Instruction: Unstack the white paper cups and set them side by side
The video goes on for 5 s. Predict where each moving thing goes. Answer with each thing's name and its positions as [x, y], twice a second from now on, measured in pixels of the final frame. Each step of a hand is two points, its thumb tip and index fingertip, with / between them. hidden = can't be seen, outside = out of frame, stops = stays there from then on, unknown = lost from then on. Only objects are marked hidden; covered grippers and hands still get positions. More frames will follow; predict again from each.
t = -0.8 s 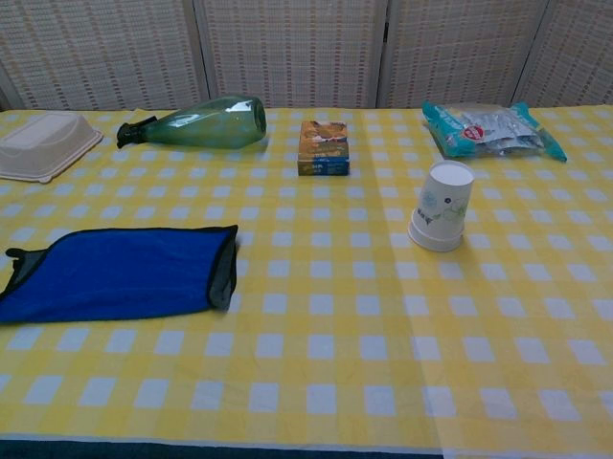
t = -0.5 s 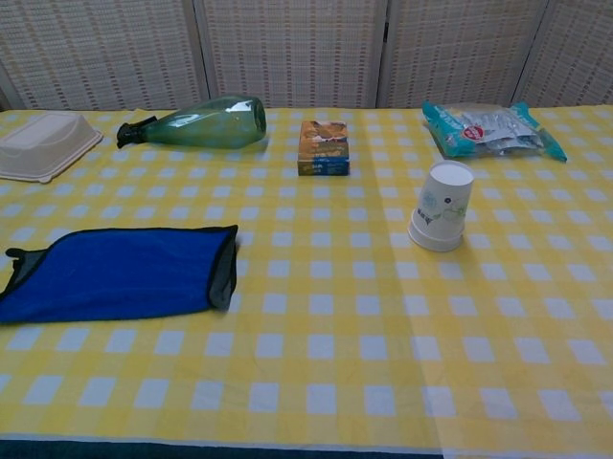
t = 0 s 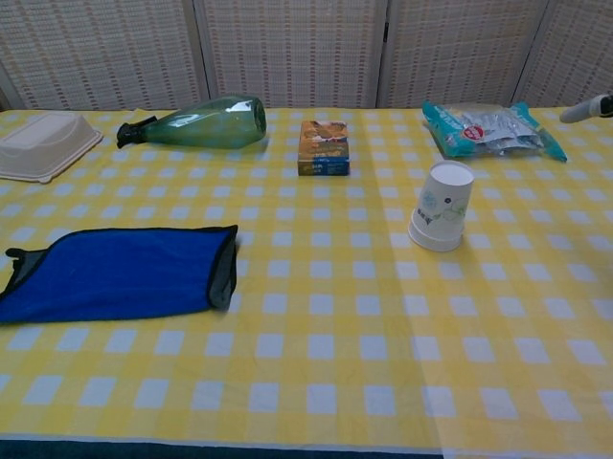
white floral paper cup: [443, 201] [443, 201] [443, 201] [443, 201] [443, 201] [444, 201] [434, 174] [410, 137] [381, 134] [372, 193] [359, 214]
white floral paper cup: [440, 212] [440, 212] [440, 212] [440, 212] [440, 212] [440, 212] [428, 209] [422, 209] stops
five-fingered robot hand: [611, 177]/[562, 119] [527, 165]/[456, 97] [508, 194]/[446, 138] [488, 195]/[438, 147] [474, 196]/[430, 154] [462, 194]/[432, 164] [454, 166]/[425, 136] [431, 126]/[403, 95] [400, 123]/[374, 92] [385, 185]/[362, 156] [371, 205]/[349, 177]

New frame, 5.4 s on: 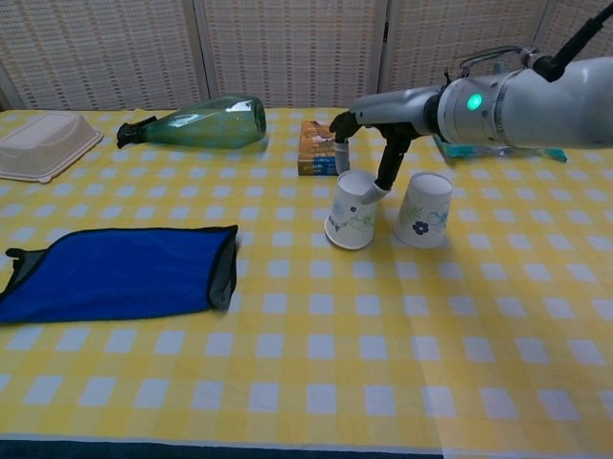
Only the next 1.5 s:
five-fingered robot hand: [363, 201]/[343, 173] [365, 202]/[328, 159] [415, 160]/[360, 89] outside

